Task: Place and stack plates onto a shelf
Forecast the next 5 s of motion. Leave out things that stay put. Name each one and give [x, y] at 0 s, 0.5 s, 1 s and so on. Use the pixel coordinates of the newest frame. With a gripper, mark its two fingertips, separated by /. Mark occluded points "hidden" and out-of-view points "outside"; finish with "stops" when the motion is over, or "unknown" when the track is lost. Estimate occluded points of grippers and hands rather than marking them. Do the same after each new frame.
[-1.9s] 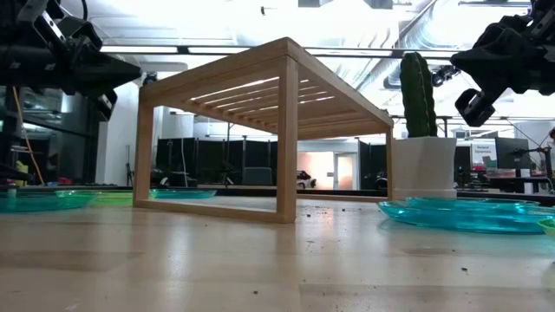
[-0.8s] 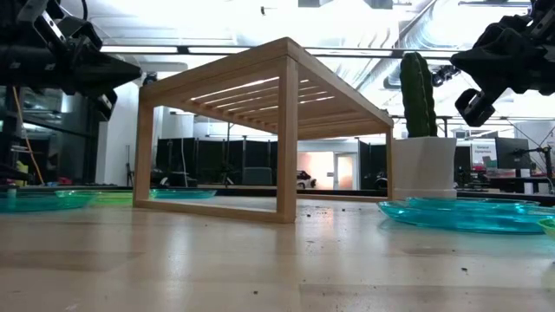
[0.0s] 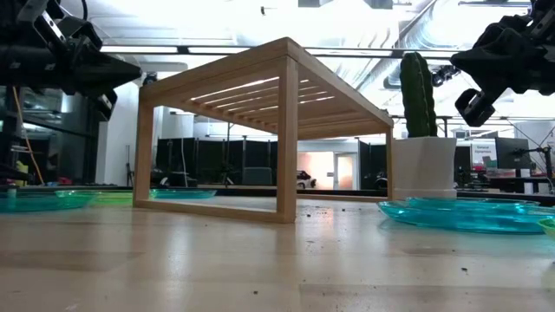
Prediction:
translucent blue plate: [473, 205] [473, 205] [473, 205] [473, 205] [473, 205] [473, 205] [473, 205] [473, 205] [471, 198] [468, 185] [487, 112]
robot's right gripper: [453, 62]/[452, 62] [453, 62]/[453, 62] [424, 62]/[424, 62] [426, 47]/[426, 49] [480, 102]/[496, 118] [517, 152]/[549, 159] [515, 186]/[549, 189] [508, 203]/[542, 204] [532, 206]/[533, 206] [513, 161]/[513, 161] [501, 80]/[501, 80]

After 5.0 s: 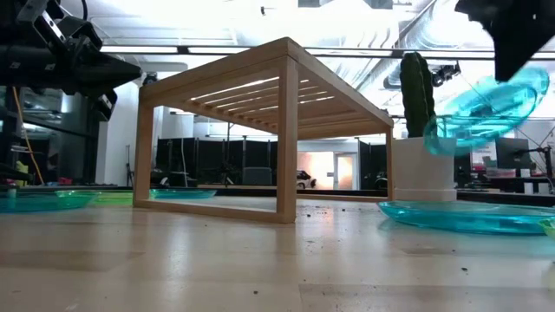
translucent blue plate: [487, 112] [453, 29] hidden hidden hidden hidden hidden hidden hidden hidden hidden
robot's left gripper: [140, 73]/[140, 73] [140, 73]/[140, 73] [140, 73]/[140, 73] [140, 73]/[140, 73] [140, 73]/[140, 73] [140, 73]/[140, 73] [140, 73]/[140, 73] [141, 59]/[141, 59] [150, 30]/[150, 26] [137, 93]/[147, 89] [113, 160]/[122, 159]
robot's right gripper: [501, 80]/[501, 80] [464, 21]/[464, 21] [364, 47]/[364, 47] [341, 101]/[341, 101] [345, 108]/[345, 108] [350, 94]/[358, 100] [372, 38]/[379, 50] [361, 43]/[370, 58] [342, 11]/[348, 32] [341, 27]/[348, 46] [343, 27]/[350, 47]

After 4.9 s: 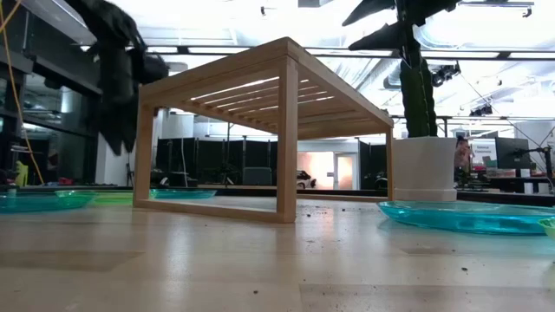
translucent green plate: [107, 198] [107, 198] [107, 198] [107, 198] [107, 198] [109, 186] [114, 167] [147, 131] [205, 53] [227, 32] [240, 68]
robot's left gripper: [117, 153]/[126, 151] [121, 177]/[127, 177] [121, 187]/[125, 188] [122, 188]/[125, 188] [122, 190]/[122, 190] [119, 191]/[119, 191] [123, 159]/[123, 159] [141, 111]/[141, 111] [181, 16]/[181, 16] [227, 18]/[227, 18] [219, 66]/[219, 66]
robot's right gripper: [343, 27]/[349, 47] [345, 33]/[352, 52] [346, 36]/[353, 54] [346, 36]/[353, 54] [346, 36]/[353, 54] [347, 38]/[354, 56] [348, 41]/[356, 59] [350, 44]/[357, 62] [344, 31]/[351, 50] [335, 1]/[340, 22] outside/[358, 18]

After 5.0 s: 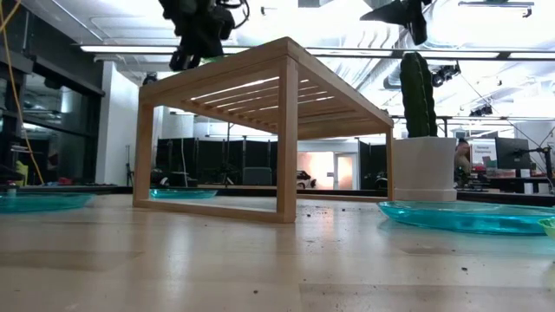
translucent green plate: [240, 68] [248, 84] stops
robot's left gripper: [219, 66]/[219, 66] [222, 80]/[223, 79] [223, 77]/[229, 69] outside outside outside stops
robot's right gripper: outside/[358, 18] [355, 0]/[360, 20] outside/[359, 18] outside/[357, 12] outside/[359, 7] [444, 58]/[450, 76] [525, 115]/[537, 134] [504, 135]/[517, 152] [500, 192]/[516, 199] [500, 215]/[512, 219] [499, 200]/[499, 200]

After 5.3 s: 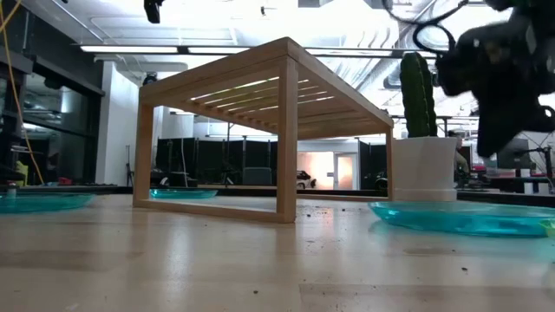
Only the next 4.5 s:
translucent blue plate: [470, 218] [470, 218] [470, 218] [470, 218] [467, 209] [477, 170] [482, 2] [314, 1] hidden hidden
robot's right gripper: [481, 154]/[481, 154] [485, 135]/[485, 135] [503, 183]/[517, 199] [491, 208]/[507, 222] [500, 215]/[500, 215] [499, 150]/[499, 150] [497, 16]/[497, 16] [352, 23]/[352, 23] [351, 91]/[351, 91] [350, 99]/[351, 100]

